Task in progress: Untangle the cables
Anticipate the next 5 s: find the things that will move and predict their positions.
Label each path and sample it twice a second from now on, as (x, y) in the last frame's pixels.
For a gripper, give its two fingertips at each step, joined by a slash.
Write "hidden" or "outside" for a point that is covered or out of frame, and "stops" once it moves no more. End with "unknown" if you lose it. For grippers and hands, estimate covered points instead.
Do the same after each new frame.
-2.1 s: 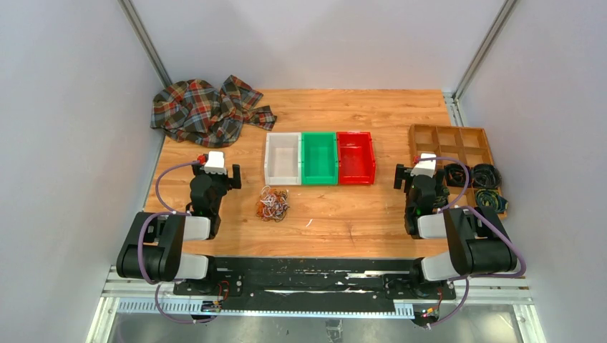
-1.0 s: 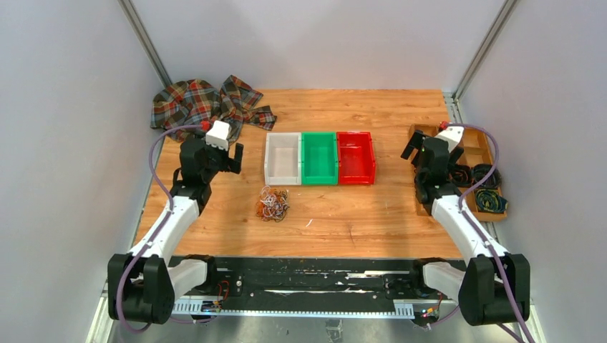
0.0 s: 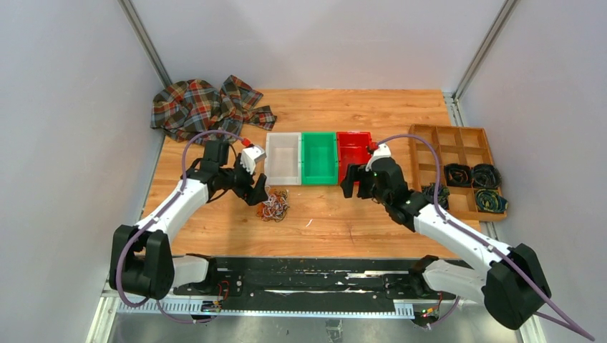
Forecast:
orange cable tangle: (272, 205) (272, 205) (272, 205) (271, 204) (267, 199) (272, 222) (274, 221) (267, 217) (266, 213) (273, 217) (280, 212)
white cable: (273, 203) (273, 203) (273, 202) (272, 201) (269, 197) (272, 214) (274, 212) (267, 202) (261, 188) (255, 167) (251, 136)
black cable: (274, 207) (274, 207) (274, 207) (273, 206) (269, 202) (274, 224) (275, 222) (264, 219) (265, 216) (270, 219) (278, 211)
robot's left gripper: (254, 183)/(268, 198) (259, 185)/(268, 195) (265, 189)/(265, 190) (262, 185)/(263, 185) (263, 176)/(263, 176) (261, 183)/(261, 183) (261, 182)/(261, 182) (263, 159)/(263, 159) (262, 136)/(262, 136) (254, 109)/(254, 109) (234, 77)/(234, 77)
robot's right gripper: (342, 183)/(365, 180) (324, 194)/(345, 185) (310, 209)/(329, 195) (307, 208)/(327, 193) (276, 190)/(298, 172) (261, 190)/(283, 170) (259, 180)/(280, 165) (253, 183)/(273, 170) (254, 191)/(272, 179) (268, 201)/(285, 191) (279, 206)/(295, 198)

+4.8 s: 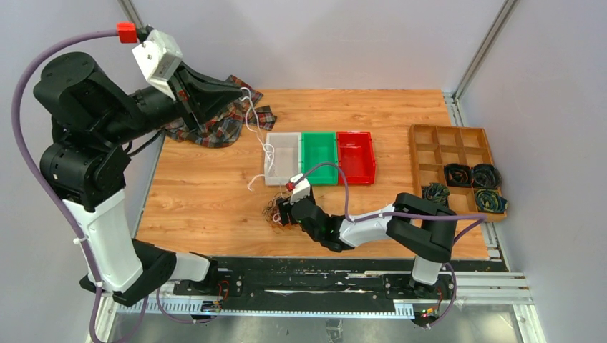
orange cable tangle: (280, 212) (281, 211) (277, 210) (265, 213) (236, 210) (235, 210) (242, 210) (267, 213) stops
white cable: (260, 147) (229, 112) (195, 103) (205, 100) (199, 95) (200, 110) (215, 149) (250, 194) (238, 198) stops
black cable: (278, 212) (279, 209) (276, 213) (267, 216) (238, 213) (237, 213) (245, 212) (272, 214) stops
robot's left gripper: (241, 89)/(241, 89) (196, 37)/(197, 37) outside (139, 2)/(139, 2) (157, 13)/(157, 13) (171, 40)/(171, 40) (194, 89)/(194, 89) (223, 157)/(236, 169) (256, 182)/(266, 204) (267, 200)/(268, 220) (271, 207)/(272, 223)
robot's right gripper: (278, 206)/(295, 197) (280, 209)/(299, 200) (283, 213)/(304, 204) (280, 207)/(303, 194) (245, 204)/(263, 182) (248, 225)/(261, 209) (261, 211)/(261, 210) (288, 213)/(289, 212) (278, 207)/(279, 207) stops

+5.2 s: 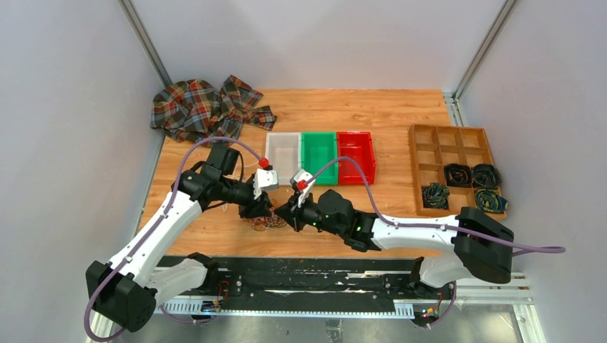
white cable: (241, 200) (240, 199) (240, 197) (239, 195) (238, 189) stops
black cable: (268, 216) (268, 210) (268, 204) (267, 199) (268, 181) (268, 156) (249, 125) (207, 77) (182, 80) (156, 78) (93, 62)
robot's left gripper: (272, 207)/(272, 215) (275, 205)/(275, 205) (269, 182)/(269, 182) (267, 180)/(267, 180) (266, 147)/(266, 147) (251, 97)/(251, 97) (200, 36)/(200, 36) outside outside outside outside
robot's right gripper: (274, 210)/(275, 210) (273, 210)/(275, 207) (280, 195)/(291, 186) (269, 179)/(282, 170) (263, 186)/(276, 178) (277, 197)/(290, 191) (277, 197)/(291, 191) (280, 204)/(294, 197) (263, 199)/(280, 186) (245, 199)/(260, 184) (267, 215)/(276, 208)

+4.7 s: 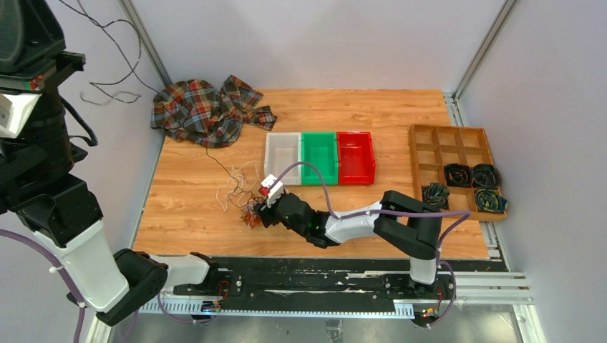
orange cable tangle: (255, 212) (268, 214) (277, 206) stops
black cable: (138, 78) (59, 50) (126, 89) (252, 130) (252, 158) (262, 152) (272, 144) (282, 137) (280, 138) (281, 142) (283, 147)
robot's left gripper: outside outside outside (205, 53)/(206, 53) (235, 90)/(235, 90) (236, 99)/(236, 99) (243, 100)/(243, 101) (253, 85)/(254, 85) (266, 85)/(266, 85) (264, 78)/(265, 78) (274, 101)/(274, 101)
robot's right gripper: (254, 209)/(266, 197) (280, 216)/(281, 215) (283, 212)/(300, 202) (277, 187)/(296, 166) (263, 183)/(281, 157) (251, 173)/(260, 161) (270, 173)/(285, 159) (307, 176)/(324, 167) (317, 183)/(333, 176) (319, 185)/(335, 179) (325, 188)/(341, 183)

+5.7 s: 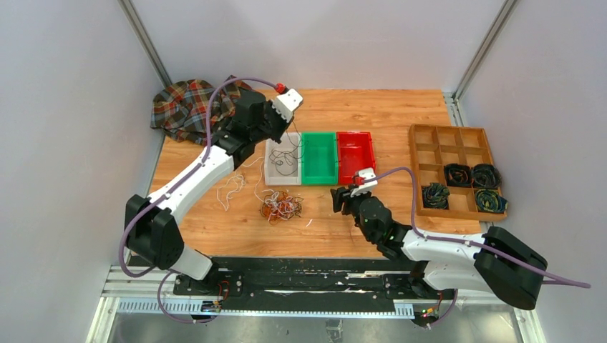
robot's left gripper: (290, 122)/(290, 122) (280, 132)/(280, 132) (275, 144)/(275, 144) (280, 145)/(282, 149) (280, 132)/(290, 153) (258, 133)/(273, 155) (243, 156)/(258, 177) (246, 177)/(257, 199) (241, 179)/(252, 203) (244, 181)/(253, 204) (260, 184)/(265, 203)
robot's right gripper: (332, 188)/(348, 184) (333, 188)/(348, 183) (335, 187)/(350, 183) (337, 186)/(352, 183) (338, 184)/(354, 180) (332, 185)/(350, 179) (313, 173)/(329, 167) (299, 147)/(313, 142) (292, 139)/(300, 136) (285, 146)/(295, 143) (290, 128)/(313, 121)

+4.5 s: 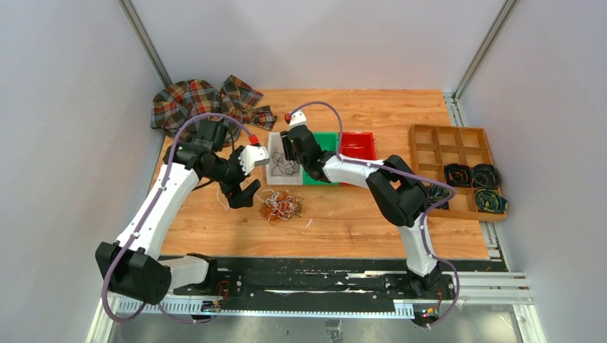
robot's left gripper: (244, 181)/(253, 204) (259, 184)/(264, 203) (273, 183)/(276, 196) (285, 184)/(286, 196) (284, 194)/(284, 195) (279, 183)/(279, 183) (275, 174)/(275, 175) (271, 172)/(271, 172) (267, 158)/(267, 158) (255, 134)/(255, 134) (244, 114)/(244, 115)
robot's right gripper: (286, 146)/(294, 143) (289, 129)/(311, 122) (318, 168)/(336, 163) (315, 181)/(329, 176) (319, 180)/(328, 177) (311, 186)/(322, 181) (277, 193)/(296, 179) (275, 179)/(290, 170) (269, 178)/(281, 171) (283, 197)/(297, 188) (264, 192)/(283, 174)

